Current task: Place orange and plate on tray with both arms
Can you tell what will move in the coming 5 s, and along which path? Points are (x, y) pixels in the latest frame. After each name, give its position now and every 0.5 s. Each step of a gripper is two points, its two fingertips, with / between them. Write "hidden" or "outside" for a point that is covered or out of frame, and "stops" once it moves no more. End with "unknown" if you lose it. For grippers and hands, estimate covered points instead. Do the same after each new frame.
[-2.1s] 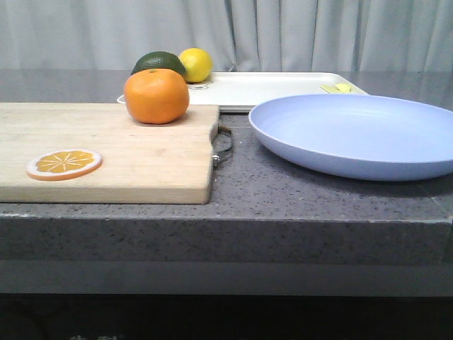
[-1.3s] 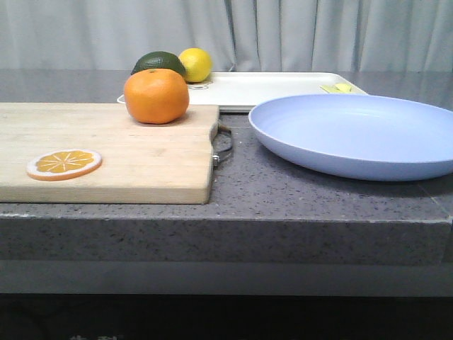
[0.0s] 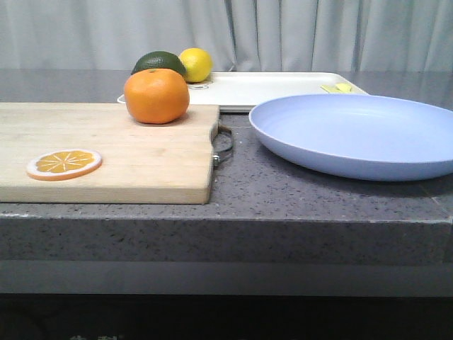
whole orange: (156, 96) (156, 96) (156, 96) (156, 96) (157, 96) (161, 98) (166, 99) (210, 64) (311, 65) (340, 82) (349, 99)
robot's left gripper: outside outside outside outside (133, 44)/(177, 51) (149, 93)/(189, 102) (155, 94)/(191, 101) (203, 65)/(240, 72) (305, 49)/(351, 55) (342, 88)/(391, 99) (341, 88)/(392, 100)

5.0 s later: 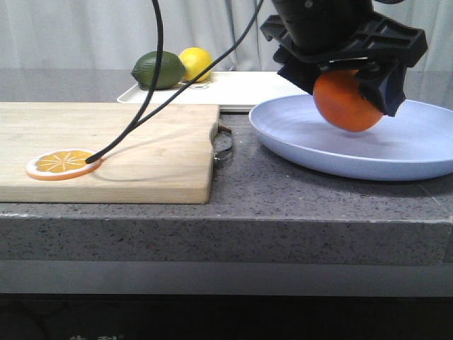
whole orange: (349, 99) (351, 106) (353, 105) (353, 105) (353, 105) (353, 105) (353, 105) (353, 105) (343, 92) (346, 74) (334, 38)
light blue plate: (360, 136) (360, 136) (360, 136) (360, 136) (360, 136) (360, 136) (360, 136) (360, 136) (351, 130) (342, 106) (324, 63)
robot's left gripper: (341, 88)/(392, 100) (340, 106)/(397, 121) outside outside outside outside stops
robot's right gripper: outside outside outside outside outside outside outside (451, 114)/outside outside outside (436, 52)/(441, 55)

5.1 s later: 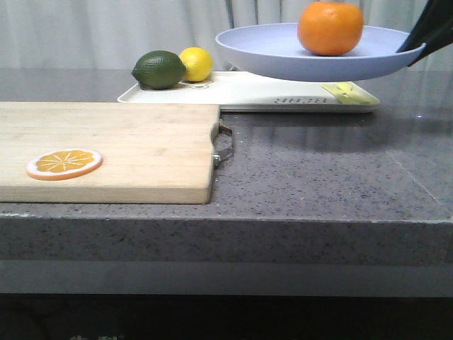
whole orange: (331, 29) (276, 44) (275, 63) (275, 66) stops
light blue plate: (320, 52) (267, 64) (266, 81) (266, 83) stops
robot's right gripper: (415, 51)/(420, 54) (344, 65)/(348, 68) (338, 80)/(341, 82) (333, 74)/(348, 85) (338, 28)/(361, 45) outside outside outside outside outside outside

